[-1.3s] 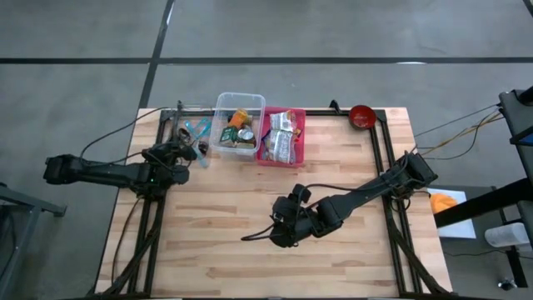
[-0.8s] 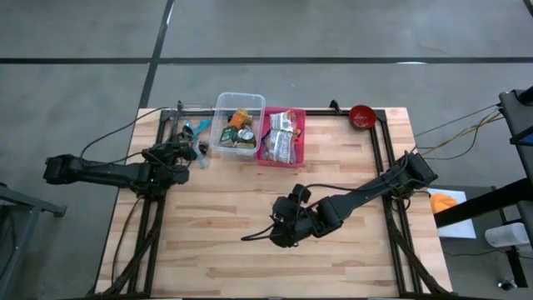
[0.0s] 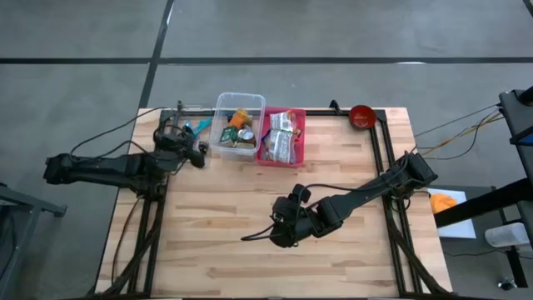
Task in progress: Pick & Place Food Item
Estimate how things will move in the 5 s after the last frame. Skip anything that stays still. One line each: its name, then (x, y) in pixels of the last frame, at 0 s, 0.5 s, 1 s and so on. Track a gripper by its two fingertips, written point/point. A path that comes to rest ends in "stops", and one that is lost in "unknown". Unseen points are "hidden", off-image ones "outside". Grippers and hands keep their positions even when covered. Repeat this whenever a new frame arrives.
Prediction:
robot's left gripper: (194, 134)/(194, 134) (221, 172)/(221, 172) (212, 180)/(212, 180) (208, 182)/(208, 182) (212, 183)/(212, 183) stops
robot's right gripper: (272, 214)/(278, 202) (271, 214)/(278, 202) (271, 214)/(278, 202) (271, 215)/(278, 202) (270, 215)/(276, 203) (269, 215)/(276, 203) (268, 214)/(275, 202) (254, 239)/(251, 224) (295, 211)/(292, 196) (336, 203)/(331, 189) (353, 214)/(345, 200)

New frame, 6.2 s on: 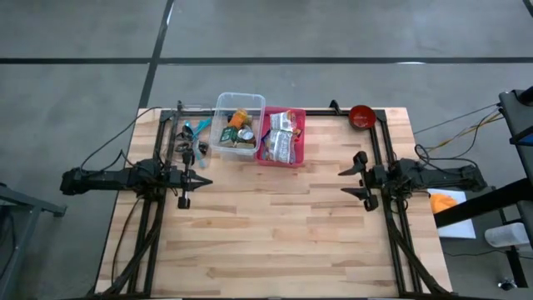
robot's right gripper: (341, 188)/(338, 175) (337, 190)/(335, 177) (337, 191)/(334, 178) (337, 191)/(334, 179) (336, 191)/(333, 180) (332, 196)/(330, 185) (331, 197)/(330, 186) (331, 197)/(330, 186) (331, 197)/(330, 186) (335, 192)/(333, 181) (340, 188)/(337, 177)

